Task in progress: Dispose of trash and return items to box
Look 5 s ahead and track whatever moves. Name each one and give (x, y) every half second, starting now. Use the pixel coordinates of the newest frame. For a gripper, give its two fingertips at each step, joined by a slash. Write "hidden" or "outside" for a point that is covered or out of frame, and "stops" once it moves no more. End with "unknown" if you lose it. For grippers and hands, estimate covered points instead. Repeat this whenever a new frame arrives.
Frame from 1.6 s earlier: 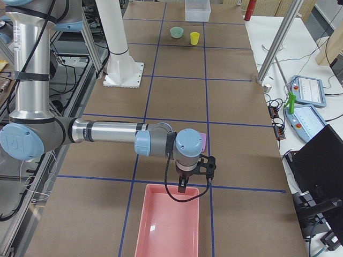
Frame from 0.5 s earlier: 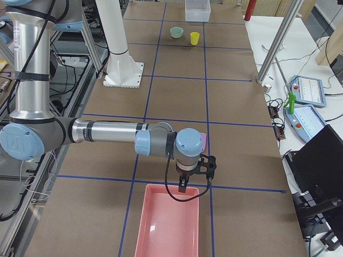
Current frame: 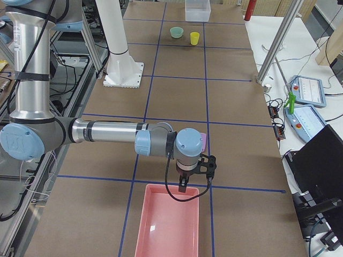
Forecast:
robot's left gripper: outside outside outside outside (200, 0)/(200, 4) (191, 14)/(193, 18) (185, 22)/(186, 25) (182, 24)/(182, 27) (180, 27)/(180, 30) (179, 29)/(179, 29) (181, 19)/(182, 19)
robot's right gripper: (187, 168)/(183, 188) (187, 168)/(184, 187) (188, 167)/(185, 187) (188, 167)/(185, 187) (187, 166)/(184, 185) (187, 165)/(184, 184) (188, 163)/(185, 182) (189, 157)/(188, 176) (189, 151)/(189, 169) (188, 134)/(190, 151) (189, 123)/(192, 138)

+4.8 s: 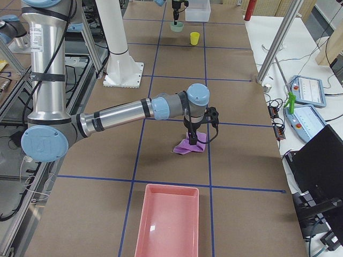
mint green bowl: (176, 26) hidden hidden hidden (197, 1) hidden hidden hidden hidden hidden hidden
robot's left gripper: (179, 24)/(179, 24) (187, 13)/(187, 13) outside outside outside outside (202, 2)/(202, 2) (202, 7)/(203, 7) (201, 5)/(204, 7) outside outside
robot's right gripper: (188, 127)/(191, 143) (189, 120)/(192, 135) (192, 116)/(195, 131) (194, 113)/(196, 127) (197, 116)/(198, 130) (197, 119)/(198, 132) (197, 121)/(199, 134) (198, 121)/(199, 134) (199, 124)/(200, 137) (199, 132)/(200, 144) (200, 135)/(202, 147)

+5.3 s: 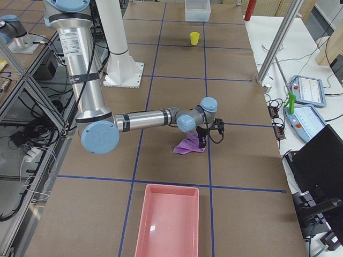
purple cloth: (191, 143) (197, 143) (203, 142) (208, 141) (207, 147) (206, 154) (204, 160) (201, 168) (189, 194) (176, 222) (171, 225)
yellow cup: (195, 38) (195, 38) (195, 38) (195, 38) (195, 38) (195, 38) (194, 38) (194, 38) (198, 28) (202, 17) hidden
robot's left gripper: outside outside outside (205, 7)/(209, 10) (201, 21)/(205, 24) (198, 28)/(201, 32) (197, 34)/(200, 36) (197, 35)/(197, 35) (198, 25)/(198, 25) (204, 13)/(205, 13) outside
robot's right gripper: (199, 138)/(201, 148) (200, 143)/(200, 143) (205, 136)/(205, 137) (211, 132)/(211, 132) (210, 132)/(210, 132) (208, 137)/(208, 137) (205, 144)/(206, 145) (201, 153)/(201, 153) (191, 172)/(191, 173) (172, 207)/(172, 208) (166, 214)/(168, 223)

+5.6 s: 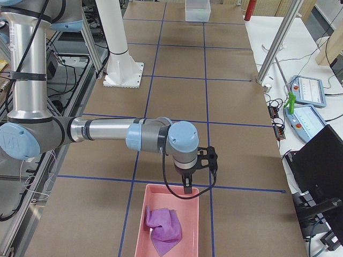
robot's right gripper: (186, 167)/(188, 189) (192, 135)/(192, 153) (190, 114)/(189, 131) (189, 111)/(188, 127) (188, 110)/(187, 126) (188, 109)/(187, 125) (187, 111)/(186, 127) (185, 118)/(183, 134) (180, 137)/(179, 154) (182, 155)/(180, 173) (180, 161)/(177, 179)

